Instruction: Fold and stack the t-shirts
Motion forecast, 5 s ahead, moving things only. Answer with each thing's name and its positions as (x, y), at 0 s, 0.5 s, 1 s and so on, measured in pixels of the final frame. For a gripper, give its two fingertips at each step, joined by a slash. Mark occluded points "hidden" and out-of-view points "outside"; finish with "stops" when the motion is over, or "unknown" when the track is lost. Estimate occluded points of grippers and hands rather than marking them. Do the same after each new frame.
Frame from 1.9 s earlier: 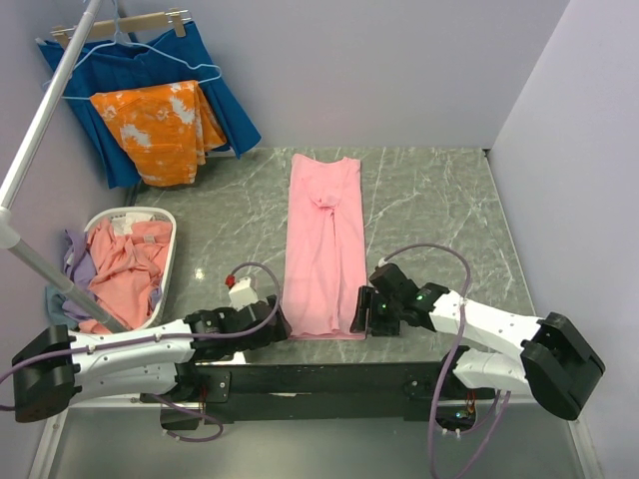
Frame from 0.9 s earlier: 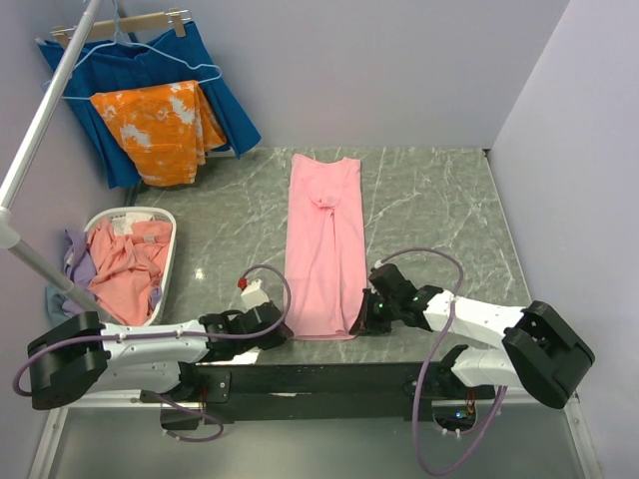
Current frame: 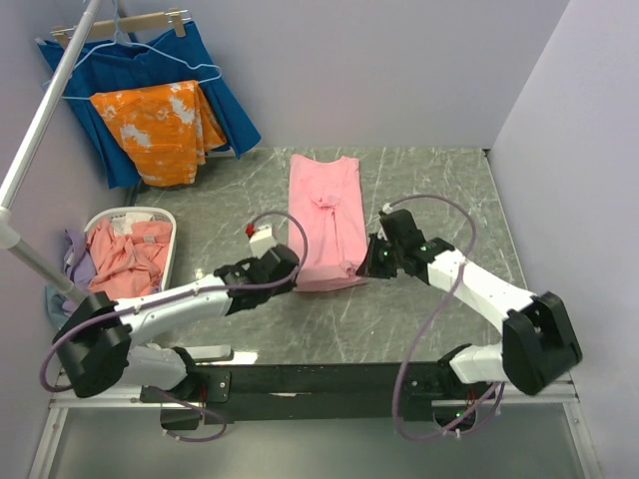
pink t-shirt: (326, 226) (326, 217) (326, 216) (326, 216) (326, 213) (326, 213) (326, 213) (326, 213) (326, 231) (326, 258) (326, 260)
robot's left gripper: (288, 277)/(290, 277) (293, 232)/(295, 232) (266, 220)/(291, 213) (293, 227)/(317, 221) (293, 228)/(316, 223) (267, 233)/(295, 226) (274, 263)/(300, 256) (296, 264)/(314, 258) (297, 281)/(297, 281) (302, 325)/(302, 325) (299, 291)/(300, 291)
robot's right gripper: (359, 273)/(359, 273) (351, 238)/(351, 238) (350, 219)/(370, 222) (337, 230)/(354, 233) (342, 230)/(359, 233) (358, 236)/(378, 239) (357, 259)/(375, 264) (351, 257)/(364, 264) (361, 278)/(361, 278) (366, 319)/(366, 319) (363, 283)/(363, 283)

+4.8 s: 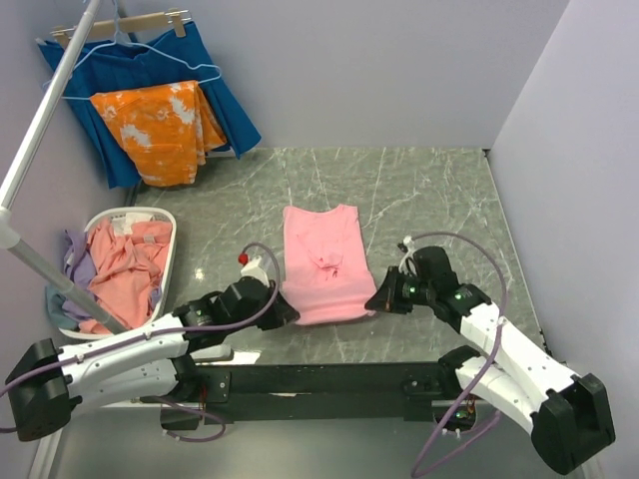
pink t-shirt: (326, 266) (326, 247) (321, 223) (320, 210) (321, 209) (321, 207) (319, 206) (315, 204) (315, 204) (319, 204) (322, 203)
robot's left gripper: (296, 314)/(298, 313) (290, 256)/(292, 255) (289, 203)/(289, 203) (276, 188)/(300, 180) (287, 164)/(310, 157) (301, 191)/(320, 185) (303, 181)/(322, 175) (291, 178)/(310, 172) (289, 174)/(307, 166) (286, 187)/(306, 178) (270, 194)/(291, 185)
robot's right gripper: (367, 305)/(367, 305) (353, 242)/(353, 242) (338, 198)/(338, 198) (347, 179)/(367, 187) (331, 159)/(351, 165) (321, 177)/(339, 184) (327, 171)/(345, 180) (344, 176)/(363, 185) (322, 171)/(340, 178) (324, 192)/(343, 200) (334, 200)/(354, 207)

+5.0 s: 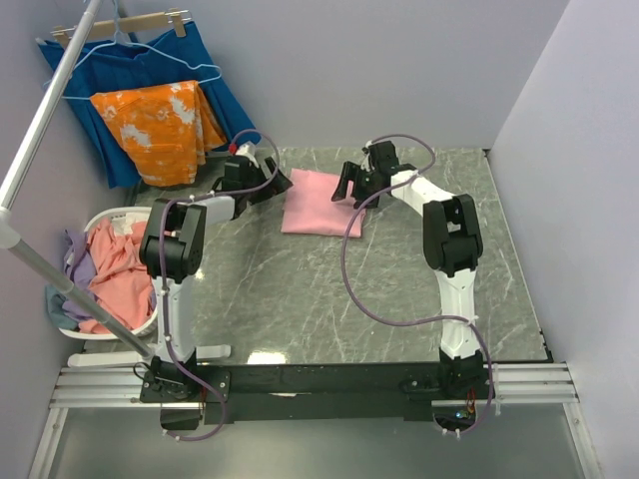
pink t-shirt: (323, 204) (325, 205) (326, 207) (322, 205) (350, 184) (406, 170) (444, 163) (458, 159) (454, 173) (457, 176) (460, 177)
robot's left gripper: (270, 193)/(292, 184) (286, 178)/(307, 172) (278, 206)/(300, 199) (288, 210)/(310, 202) (292, 216)/(313, 208) (289, 201)/(311, 193) (290, 203)/(312, 196) (293, 205)/(315, 198) (295, 210)/(317, 204) stops
robot's right gripper: (334, 200)/(354, 207) (341, 202)/(365, 208) (356, 219)/(379, 229) (338, 210)/(356, 223) (354, 192)/(354, 192) (436, 167)/(436, 167) (463, 175)/(463, 175) (478, 147)/(478, 148) (461, 180)/(482, 196) (451, 139)/(477, 156) (428, 176)/(451, 190)

